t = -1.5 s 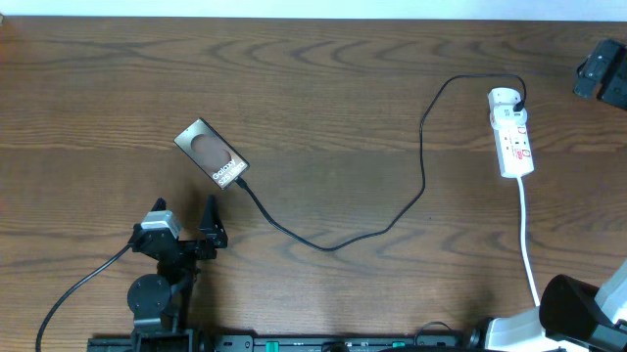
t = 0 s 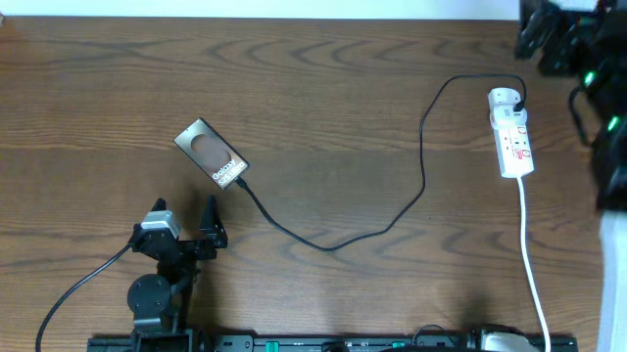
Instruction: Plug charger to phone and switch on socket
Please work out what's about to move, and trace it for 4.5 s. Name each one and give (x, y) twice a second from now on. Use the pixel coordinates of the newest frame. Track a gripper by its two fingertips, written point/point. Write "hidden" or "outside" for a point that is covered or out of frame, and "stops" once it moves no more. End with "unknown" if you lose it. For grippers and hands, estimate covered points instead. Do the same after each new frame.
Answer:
robot's right gripper: outside (482, 107)/(548, 100) (465, 172)/(525, 164) (451, 196)/(505, 192) (450, 200)/(503, 198) stops

